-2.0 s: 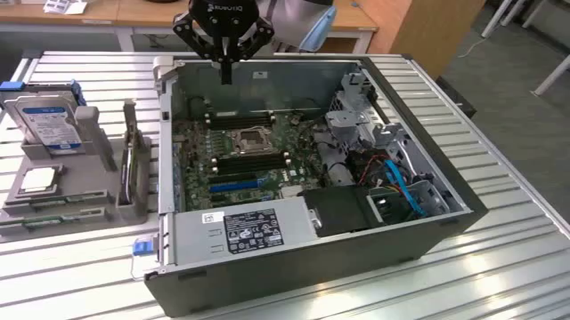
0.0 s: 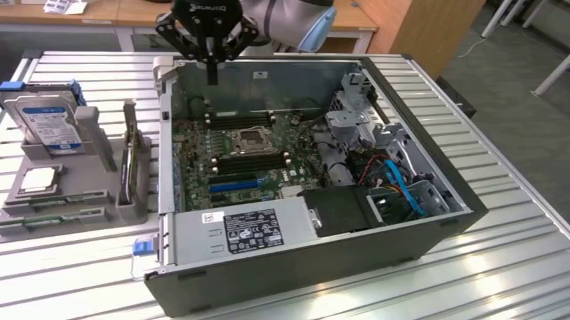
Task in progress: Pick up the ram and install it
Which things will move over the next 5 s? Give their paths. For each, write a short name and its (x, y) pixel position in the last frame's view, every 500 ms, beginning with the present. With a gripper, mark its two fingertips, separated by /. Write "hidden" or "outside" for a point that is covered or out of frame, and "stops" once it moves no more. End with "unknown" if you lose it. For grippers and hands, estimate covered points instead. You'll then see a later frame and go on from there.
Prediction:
gripper: (214, 80)/(213, 80) (198, 81)/(197, 81) (181, 81)/(181, 81) (165, 82)/(165, 82) (148, 83)/(148, 83) (128, 85)/(128, 85) (110, 86)/(110, 86) (92, 88)/(92, 88) (73, 91)/(73, 91) (54, 92)/(53, 92) (39, 93)/(38, 93)

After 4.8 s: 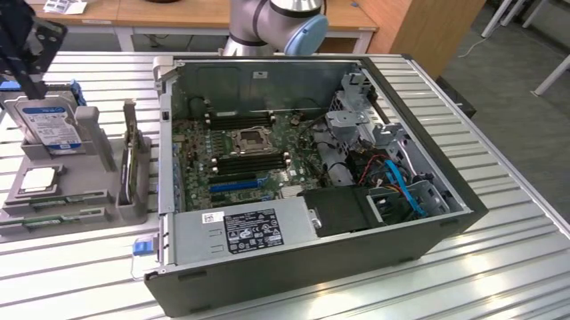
gripper: (42, 93)/(41, 93) (41, 93)/(36, 93) (47, 93)/(29, 93) (47, 93)/(29, 93) (47, 93)/(29, 93) (47, 93)/(29, 93) (47, 92)/(29, 93) (49, 95)/(30, 97) (51, 99)/(32, 101) (52, 103)/(34, 106) (54, 107)/(36, 111)

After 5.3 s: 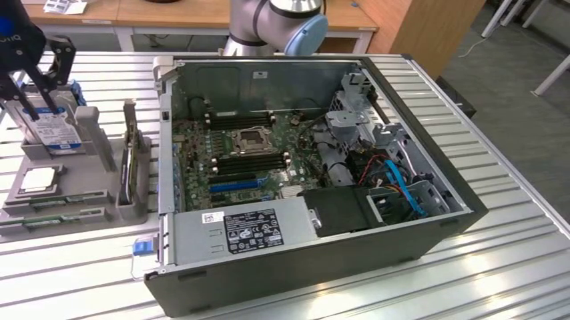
gripper: (55, 109)/(38, 113) (56, 112)/(39, 117) (57, 116)/(41, 122) (58, 119)/(43, 126) (59, 123)/(45, 130) (60, 126)/(47, 134) (61, 130)/(49, 138) (62, 133)/(52, 142) (63, 136)/(54, 146) (64, 140)/(56, 149) (63, 144)/(56, 153)

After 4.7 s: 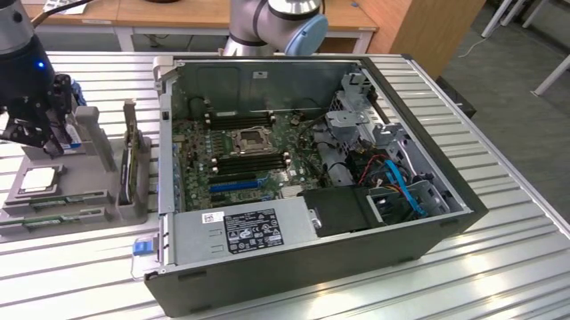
gripper: (64, 141)/(56, 151) (62, 147)/(55, 157) (60, 156)/(53, 166) (60, 158)/(54, 169) (60, 161)/(55, 172) (60, 164)/(57, 174) (58, 173)/(54, 184) (57, 181)/(53, 192) (56, 183)/(53, 195) stops

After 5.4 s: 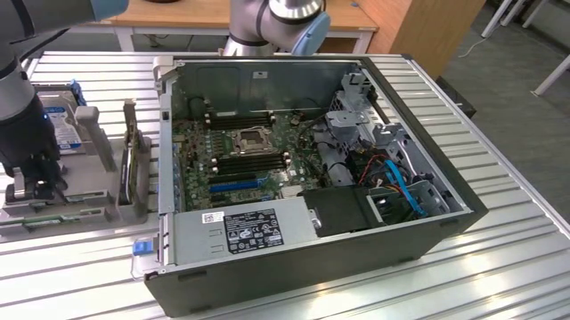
gripper: (58, 189)/(56, 200) (60, 192)/(57, 204) (62, 196)/(60, 207) (65, 199)/(62, 210) (67, 202)/(64, 213) (67, 203)/(64, 214) (67, 201)/(65, 212) (66, 200)/(63, 211) (65, 203)/(62, 214) (65, 207)/(62, 218) (67, 210)/(64, 221)

